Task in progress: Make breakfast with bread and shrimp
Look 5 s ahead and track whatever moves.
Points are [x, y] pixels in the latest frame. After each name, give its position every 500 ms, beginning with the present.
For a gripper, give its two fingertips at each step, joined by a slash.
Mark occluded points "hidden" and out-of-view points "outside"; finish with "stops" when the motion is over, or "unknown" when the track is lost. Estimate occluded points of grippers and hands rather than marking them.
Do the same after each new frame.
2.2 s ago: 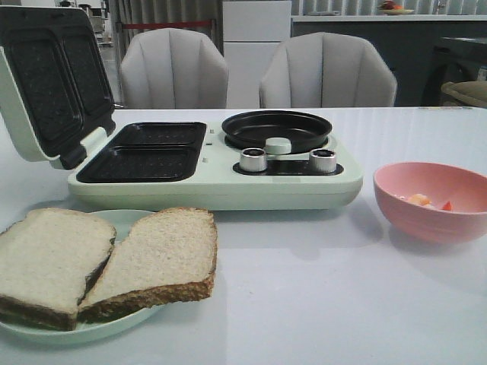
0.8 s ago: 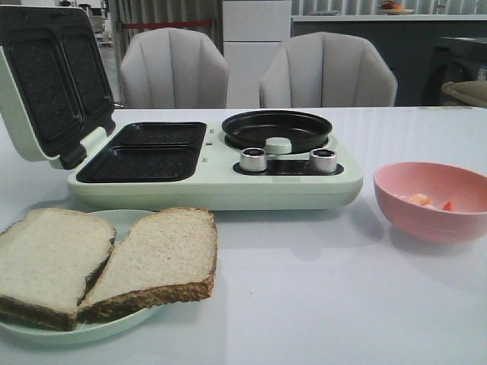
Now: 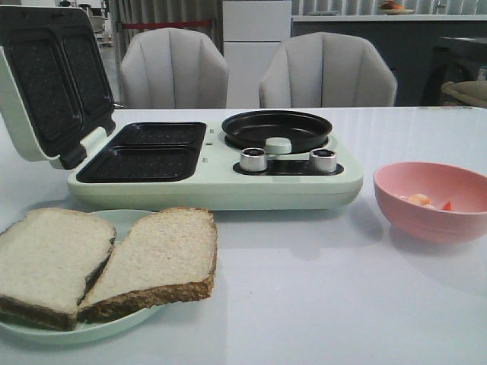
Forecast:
bread slice: [47, 266] [47, 266] [47, 266] [47, 266] [47, 266] [47, 266] [47, 266] [48, 266] [49, 265] [54, 260] [62, 236]

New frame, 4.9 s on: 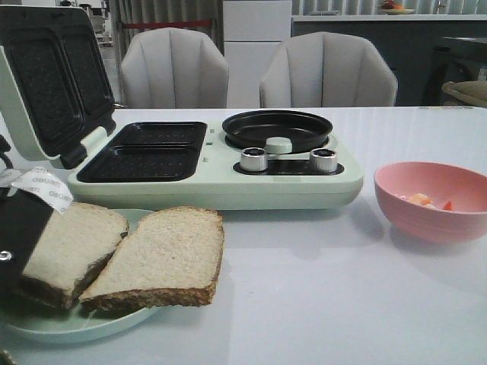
bread slice: [62, 252] [61, 192] [107, 78] [140, 52] [159, 83] [159, 107] [159, 121] [159, 126] stops
robot's left gripper: outside outside [47, 44]/[47, 61] [106, 35]/[107, 48] [135, 73]/[136, 84] [134, 104]/[135, 114] [124, 109]/[129, 142] [114, 83]/[133, 120] outside outside outside

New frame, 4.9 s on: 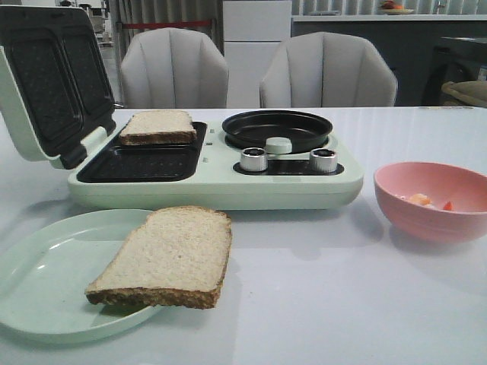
bread slice: [169, 259] [169, 259] [169, 259] [169, 259] [169, 259] [169, 259] [169, 259] [168, 259] [162, 261] [147, 207] [130, 133]
robot's right gripper: outside outside outside outside outside [449, 118]/outside [287, 158]/[326, 198] [223, 217]/[260, 253] [194, 226]/[223, 254] [180, 176]/[194, 191] [148, 74]/[160, 89]

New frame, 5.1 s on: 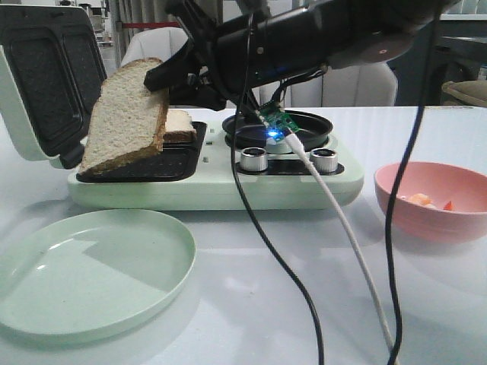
bread slice: [126, 119] [130, 133] [133, 146] [135, 152] stops
robot's right gripper: [149, 81]/[161, 95] [154, 108]/[167, 120] [164, 91]/[199, 112] [254, 17]/[297, 23] outside outside outside outside stops

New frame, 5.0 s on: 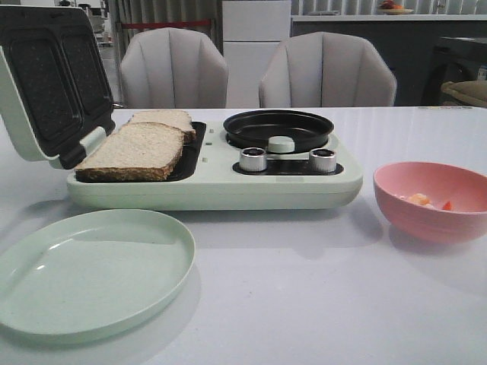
mint green sandwich maker lid: [53, 84] [53, 84] [53, 84] [73, 93] [122, 119] [142, 131] stops
robot's left gripper: outside outside outside [18, 31]/[24, 12] [156, 61]/[166, 48] [180, 120]/[191, 112] [123, 49]/[134, 43] outside outside outside outside

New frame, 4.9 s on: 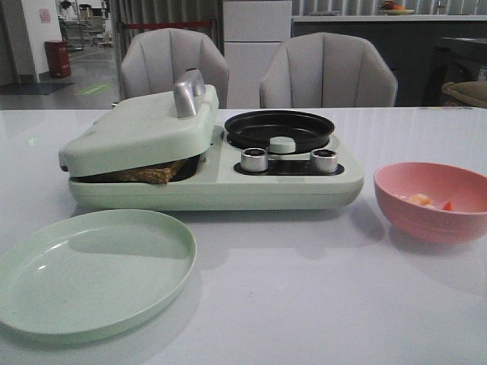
pink bowl: [435, 202] [435, 202] [435, 202] [435, 202] [435, 202] [435, 202] [394, 135] [352, 67] [311, 16] [282, 67] [277, 82]
shrimp: [425, 205] [425, 205] [425, 205] [425, 205] [425, 205] [425, 205] [384, 145] [341, 85] [304, 42] [286, 98] [280, 125]
robot's right gripper: outside outside outside outside [464, 143]/outside [453, 193]/outside [455, 167]/[470, 170] [400, 54]/[413, 56] outside [298, 47]/[308, 40] [295, 49]/[304, 38]

